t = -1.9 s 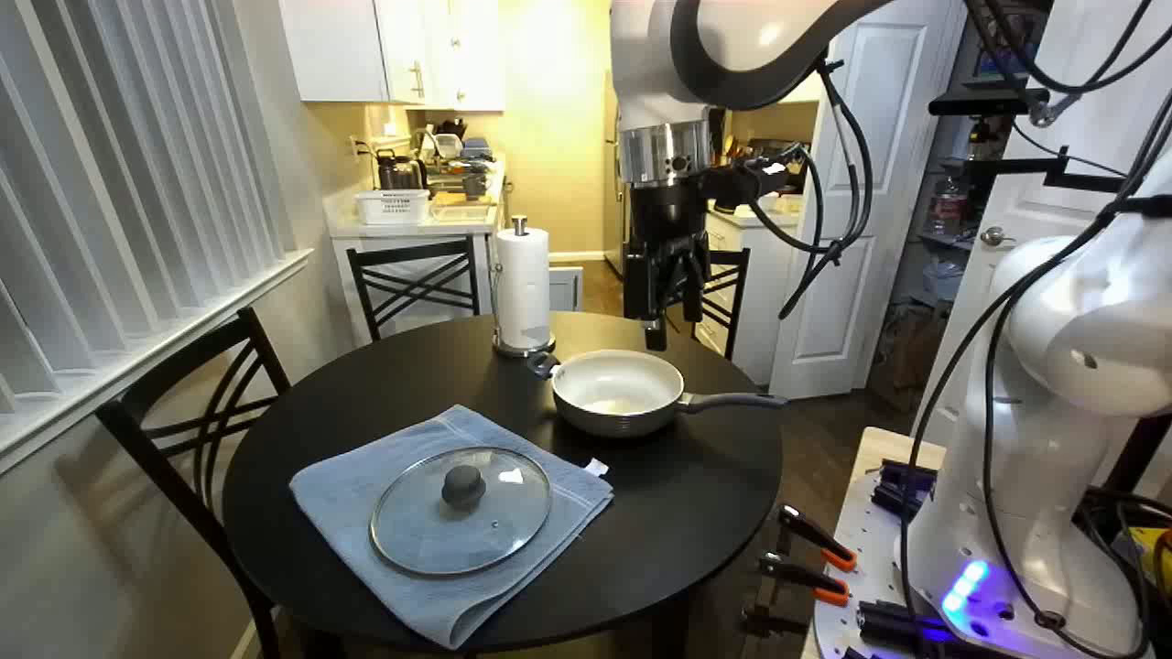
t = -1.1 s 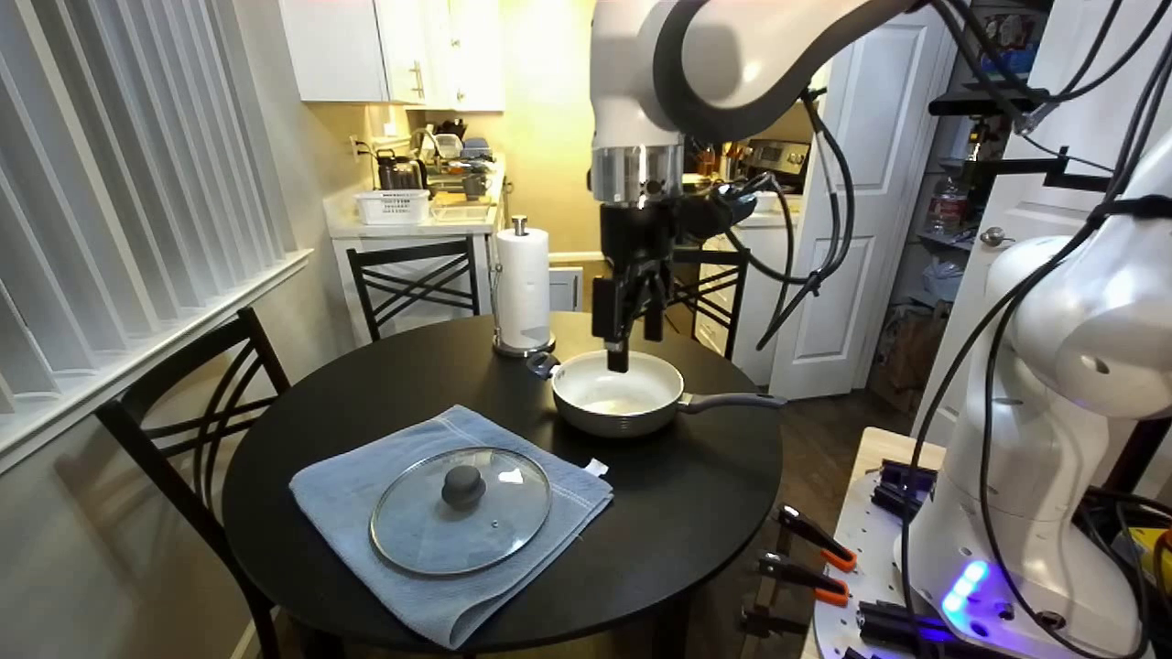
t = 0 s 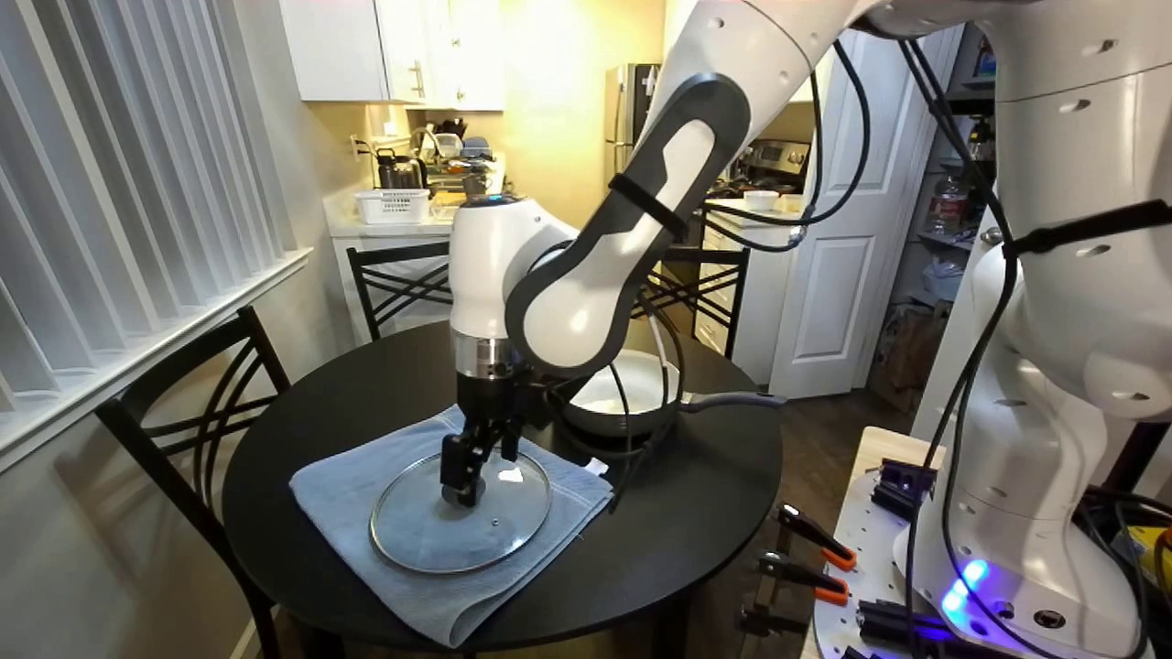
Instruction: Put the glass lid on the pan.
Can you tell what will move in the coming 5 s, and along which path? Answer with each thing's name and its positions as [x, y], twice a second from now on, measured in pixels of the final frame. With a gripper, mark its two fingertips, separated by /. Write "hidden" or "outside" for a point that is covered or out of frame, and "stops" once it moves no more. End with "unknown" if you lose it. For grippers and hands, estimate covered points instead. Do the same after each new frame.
gripper: [508, 460]/[469, 501] [483, 451]/[442, 490] [487, 470]/[448, 511] [485, 462]/[442, 498] [489, 457]/[443, 489] [488, 474]/[456, 496] [482, 495]/[472, 502] [481, 493]/[463, 506] [481, 473]/[440, 501] [484, 456]/[436, 486] [484, 458]/[437, 488]

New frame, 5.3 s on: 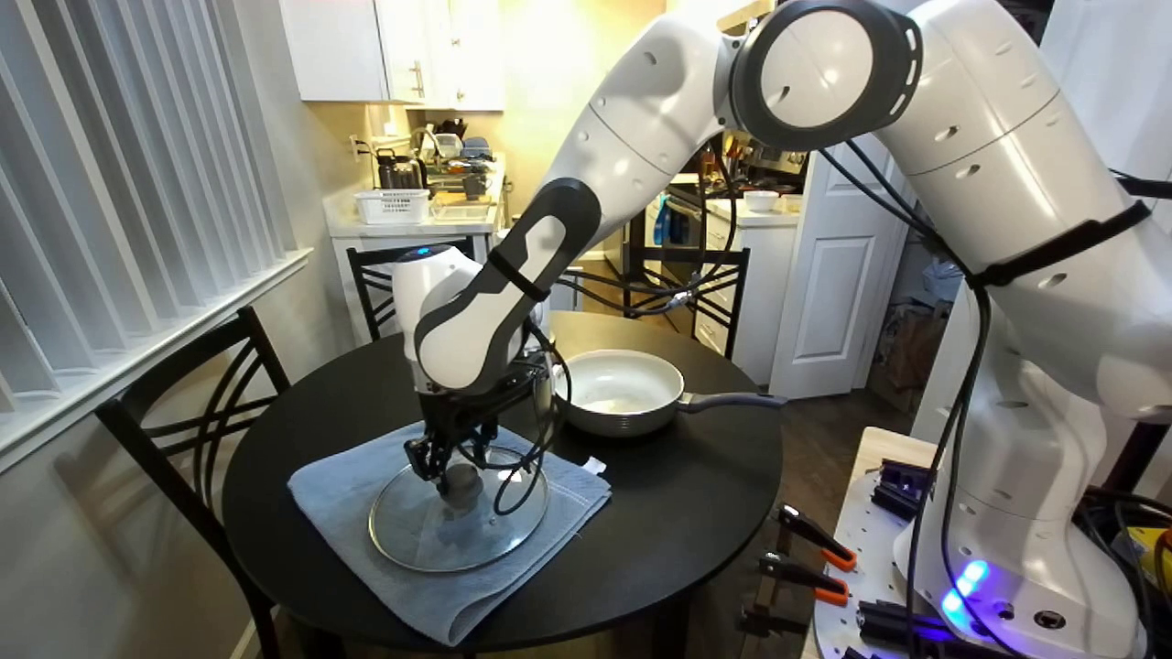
glass lid with grey knob: [458, 507] [448, 505] [437, 495] [444, 455] [501, 410] [569, 388] [616, 372] [630, 366] [634, 366] [627, 372] [620, 377]
gripper: [480, 467]/[444, 489] [478, 472]/[450, 490] [454, 461]/[424, 478] [462, 429]/[432, 444] [528, 373]/[500, 382] [600, 345]/[573, 350] [640, 355]/[614, 358] [656, 349]/[629, 350] [647, 344]/[620, 345] [643, 361]/[616, 363] [635, 358]/[608, 360]

